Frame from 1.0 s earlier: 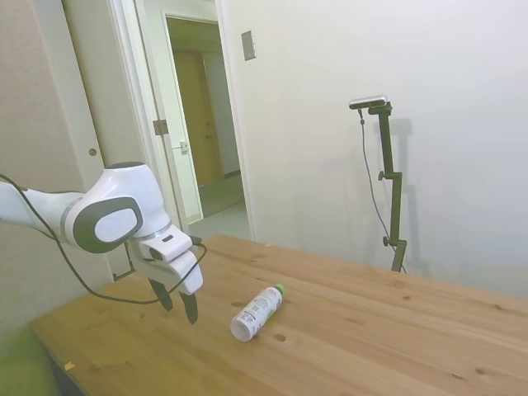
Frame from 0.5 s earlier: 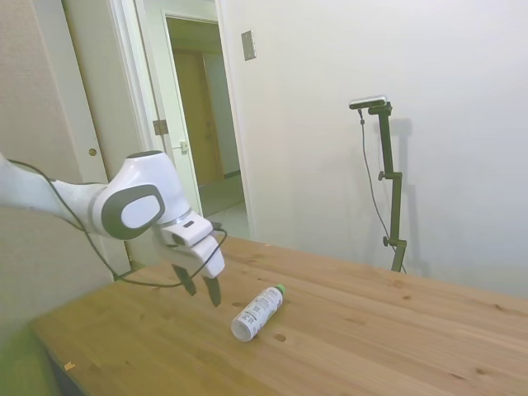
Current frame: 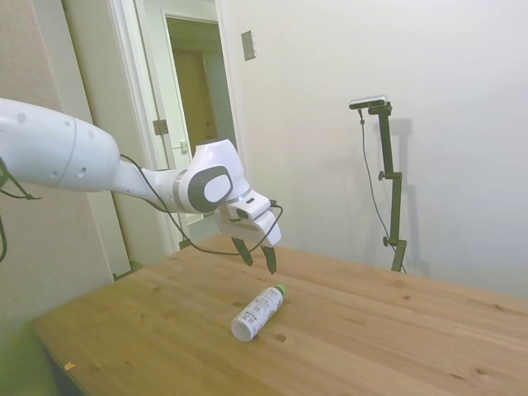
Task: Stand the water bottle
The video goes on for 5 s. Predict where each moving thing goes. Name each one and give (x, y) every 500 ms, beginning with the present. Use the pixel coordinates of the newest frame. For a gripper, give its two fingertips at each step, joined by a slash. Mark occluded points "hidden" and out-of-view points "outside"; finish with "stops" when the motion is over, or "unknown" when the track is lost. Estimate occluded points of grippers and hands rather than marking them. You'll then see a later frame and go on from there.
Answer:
white bottle with green cap: (258, 313) (258, 313) (258, 313) (258, 313) (261, 314) (260, 312) (247, 297) (263, 273) (282, 267) (288, 267) (289, 267)
gripper: (271, 271)/(250, 263) (286, 289)/(266, 282) (294, 301)/(274, 293) (295, 302)/(275, 294) (291, 295)/(278, 290) (287, 295)/(282, 292) (274, 269)/(269, 267) (278, 234)/(274, 231) (278, 235)/(275, 231) (282, 238)/(279, 235) (283, 238)/(280, 234)

